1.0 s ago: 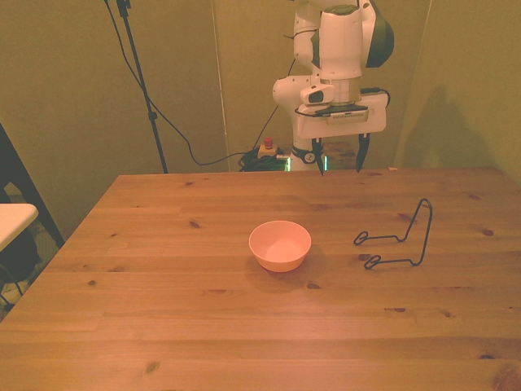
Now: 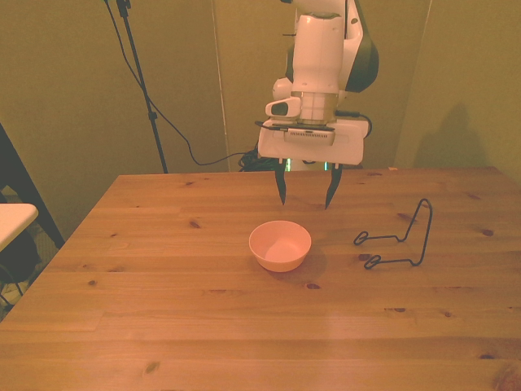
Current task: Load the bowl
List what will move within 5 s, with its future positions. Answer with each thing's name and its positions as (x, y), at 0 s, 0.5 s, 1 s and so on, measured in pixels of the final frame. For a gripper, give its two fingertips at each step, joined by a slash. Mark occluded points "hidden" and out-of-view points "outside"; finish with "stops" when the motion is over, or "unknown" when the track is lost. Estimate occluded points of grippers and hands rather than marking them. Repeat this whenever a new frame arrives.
pink bowl: (280, 246) (280, 246) (280, 246) (281, 246) (285, 246) (311, 237) (368, 208) (396, 203) (404, 216) (402, 222) (399, 228)
robot gripper: (283, 205)/(326, 209) (284, 232)/(327, 237) (288, 249)/(326, 255) (298, 251)/(321, 254) (309, 251)/(319, 252) (335, 232)/(342, 235) (389, 193)/(397, 194) (414, 183)/(422, 182) (418, 195)/(425, 193) (413, 201)/(422, 199) (412, 208)/(420, 205)

